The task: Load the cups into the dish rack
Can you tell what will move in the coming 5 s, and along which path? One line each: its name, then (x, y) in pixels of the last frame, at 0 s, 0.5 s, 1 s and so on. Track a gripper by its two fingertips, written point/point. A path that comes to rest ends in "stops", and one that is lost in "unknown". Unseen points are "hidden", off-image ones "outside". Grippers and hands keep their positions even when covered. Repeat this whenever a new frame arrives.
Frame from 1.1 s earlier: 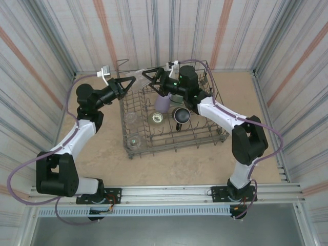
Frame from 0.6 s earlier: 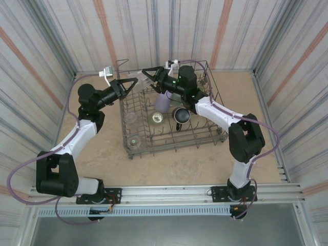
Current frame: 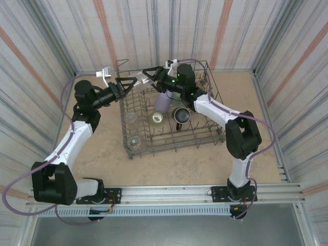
clear plastic cup: (140, 81) (138, 81) (135, 94) (132, 96) (130, 99) stops
robot's left gripper: (133, 85)/(136, 80) (110, 93)/(117, 85) (102, 103)/(110, 94) (102, 107)/(111, 98) (102, 109)/(111, 99) (102, 110)/(111, 100) (100, 110)/(109, 100) (89, 115)/(102, 105) (84, 126)/(98, 116) (85, 127)/(102, 119) (85, 124)/(102, 116)
robot's right gripper: (144, 71)/(147, 79) (139, 73)/(149, 74) (131, 89)/(142, 85) (127, 91)/(137, 86) (125, 97)/(135, 91) (124, 99)/(136, 92) (124, 91)/(139, 83) (154, 79)/(171, 72) (197, 80)/(216, 79) (233, 99)/(250, 105) (234, 110)/(250, 116)

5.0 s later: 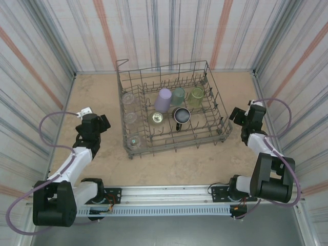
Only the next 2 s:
gray wire dish rack: (171, 111) (168, 109) (165, 108) stops
robot's left gripper: (85, 124)/(102, 117) (89, 126)/(108, 122) (95, 119)/(113, 118) (97, 119)/(115, 118) (98, 114)/(116, 114)
robot's right gripper: (234, 109)/(251, 116) (228, 114)/(245, 118) (221, 111)/(238, 114) stops

